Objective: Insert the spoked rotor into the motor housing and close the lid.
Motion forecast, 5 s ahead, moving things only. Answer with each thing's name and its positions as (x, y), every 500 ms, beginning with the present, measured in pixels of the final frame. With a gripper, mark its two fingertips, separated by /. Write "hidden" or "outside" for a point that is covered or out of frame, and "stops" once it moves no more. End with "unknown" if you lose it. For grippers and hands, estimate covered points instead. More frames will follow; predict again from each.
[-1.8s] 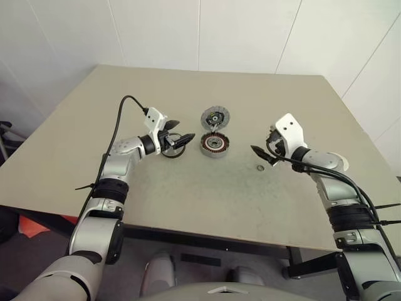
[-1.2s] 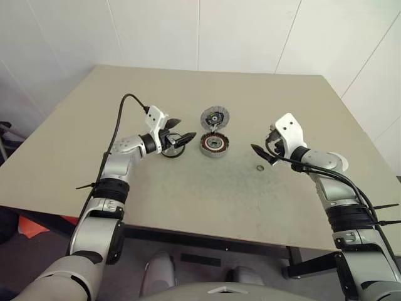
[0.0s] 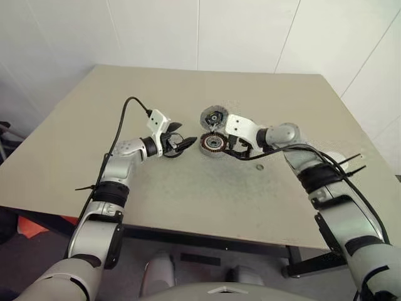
motor housing with copper coils: (215, 145) (214, 144) (212, 143) (210, 143) (210, 143) (211, 143) (212, 144) (217, 146) (221, 152) (221, 157) (224, 160)
round grey motor lid: (215, 119) (214, 118) (212, 117) (211, 117) (211, 117) (211, 117) (210, 117) (213, 120) (218, 128) (217, 132) (222, 135)
left gripper: (197, 137)/(183, 124) (196, 140)/(181, 127) (195, 142)/(179, 129) (195, 145)/(179, 131) (195, 146)/(179, 133) (195, 147)/(179, 134) (194, 148)/(179, 135) (195, 147)/(179, 134) stops
right gripper: (222, 150)/(232, 135) (217, 157)/(224, 139) (216, 161)/(221, 141) (216, 160)/(220, 141) (212, 160)/(217, 141) (213, 160)/(216, 143) (214, 157)/(216, 145) (219, 157)/(219, 149) (226, 162)/(223, 154) (227, 166)/(224, 158) (231, 169)/(227, 161)

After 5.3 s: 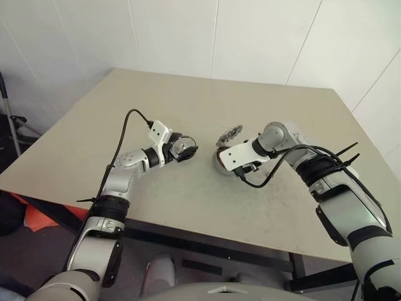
motor housing with copper coils: (228, 161) (229, 161) (227, 160) (234, 163) (243, 167) (242, 167) (234, 165) (220, 166) (217, 163) (222, 160) (228, 160)
round grey motor lid: (229, 135) (230, 135) (226, 132) (234, 136) (243, 139) (243, 140) (237, 138) (227, 139) (232, 136) (240, 134) (247, 134)
spoked rotor: (184, 148) (184, 147) (182, 147) (182, 146) (181, 146) (178, 146) (172, 146) (169, 147) (171, 146) (174, 146) (175, 145)
small metal ring: (269, 176) (270, 176) (269, 174) hidden hidden hidden hidden (256, 169) (257, 169) (259, 169) (261, 169)
left gripper: (199, 147)/(183, 134) (200, 149)/(185, 136) (202, 149)/(187, 136) (204, 150)/(188, 137) (205, 151)/(189, 139) (204, 151)/(188, 139) (203, 153)/(187, 141) (202, 154)/(186, 143) (202, 156)/(186, 144) (205, 159)/(188, 147) (206, 159)/(189, 148)
right gripper: (236, 170)/(232, 162) (237, 171)/(233, 162) (238, 172)/(232, 160) (244, 174)/(238, 163) (252, 177)/(246, 167) (250, 177)/(245, 167) (240, 177)/(236, 165) (223, 179)/(222, 165) (214, 175)/(216, 162) (218, 172)/(222, 158) (224, 171)/(229, 158)

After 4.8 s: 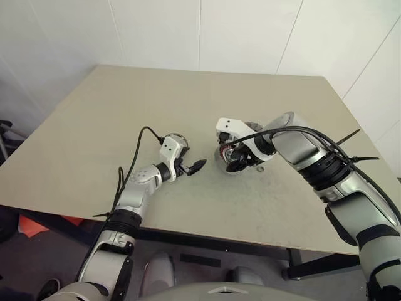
motor housing with copper coils: (230, 159) (226, 161) (226, 161) (223, 162) (226, 163) (224, 162) (224, 162) (224, 162) (224, 162) (222, 162) (221, 162)
round grey motor lid: (249, 133) (244, 135) (242, 136) (235, 136) (234, 137) (232, 135) (232, 135) (231, 135) (231, 135) (228, 135) (228, 134)
left gripper: (207, 159)/(190, 148) (206, 159)/(189, 148) (204, 159)/(187, 147) (203, 158)/(187, 146) (192, 146)/(177, 134) (183, 147)/(169, 134) (192, 146)/(177, 133) (195, 144)/(181, 131) (195, 144)/(181, 131) (195, 142)/(181, 129) (194, 138)/(179, 125)
right gripper: (226, 170)/(231, 157) (222, 172)/(227, 159) (221, 171)/(226, 158) (215, 172)/(224, 152) (226, 157)/(240, 139) (246, 177)/(261, 163) (256, 176)/(273, 165) (255, 174)/(273, 163) (256, 171)/(264, 165) (252, 160)/(257, 157) (228, 153)/(232, 150)

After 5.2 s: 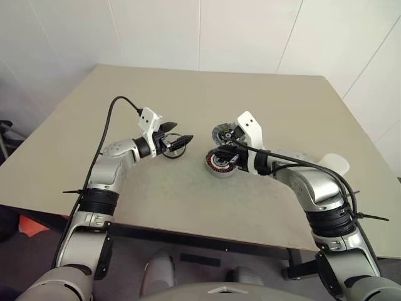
right gripper: (213, 152)/(217, 149) (211, 160)/(214, 156) (213, 160)/(217, 156) (215, 161)/(219, 157) (214, 162)/(220, 155) (212, 165)/(225, 152) (214, 161)/(220, 155) (213, 158)/(217, 155) (214, 158)/(217, 155) (216, 156)/(219, 153) (213, 153)/(216, 151)

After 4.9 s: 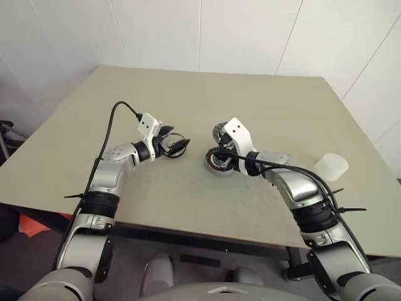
left gripper: (190, 139)/(174, 127) (190, 140)/(174, 127) (190, 140)/(174, 127) (188, 141)/(172, 129) (182, 138)/(166, 126) (182, 137)/(166, 126) (185, 139)/(169, 127) (184, 143)/(168, 134) (164, 140)/(148, 137) (171, 141)/(157, 144) (182, 143)/(172, 148)
right gripper: (213, 152)/(216, 150) (213, 157)/(216, 155) (218, 156)/(221, 154) (219, 156)/(222, 154) (218, 159)/(221, 156) (218, 158)/(221, 156) (219, 157)/(222, 155) (223, 157)/(226, 154) (224, 148)/(227, 146) stops

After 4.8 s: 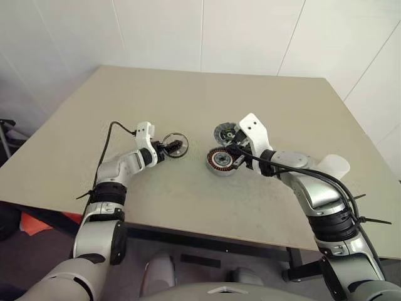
spoked rotor: (175, 145) (178, 143) (180, 142) (195, 148) (215, 149) (227, 148) (225, 154) (224, 159) stops
left gripper: (182, 142)/(170, 148) (183, 145)/(177, 148) (184, 146)/(180, 149) (198, 150)/(194, 154) (216, 150)/(213, 154) (229, 149)/(226, 152) (227, 152)/(224, 156) (219, 155)/(216, 160) (205, 152)/(202, 156) (198, 147)/(195, 150) (192, 146)/(190, 149)
right gripper: (224, 148)/(227, 145) (229, 144)/(232, 142) (262, 135)/(265, 133) (288, 134)/(291, 131) (292, 137)/(295, 134) (291, 138)/(294, 135) (290, 137)/(293, 134) (283, 134)/(286, 131) (263, 157)/(266, 155) (244, 155)/(247, 152) (233, 156)/(236, 154)

